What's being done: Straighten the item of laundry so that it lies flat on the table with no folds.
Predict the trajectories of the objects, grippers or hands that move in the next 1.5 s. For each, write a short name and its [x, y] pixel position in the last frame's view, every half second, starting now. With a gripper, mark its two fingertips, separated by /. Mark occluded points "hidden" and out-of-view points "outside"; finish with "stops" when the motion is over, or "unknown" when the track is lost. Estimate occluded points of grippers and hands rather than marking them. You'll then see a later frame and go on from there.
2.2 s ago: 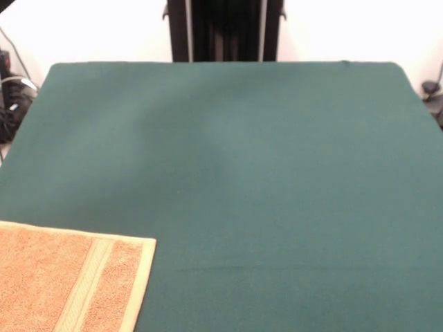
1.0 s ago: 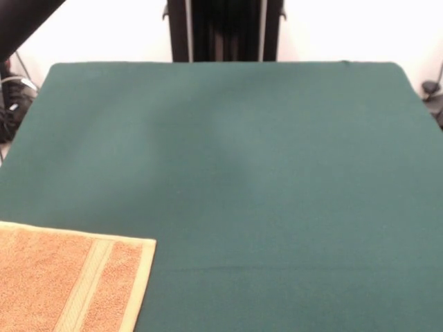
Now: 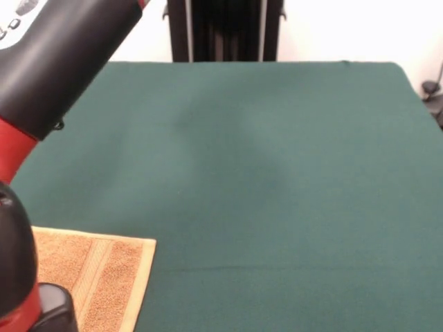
gripper: outside outside outside [83, 325]/[62, 300]

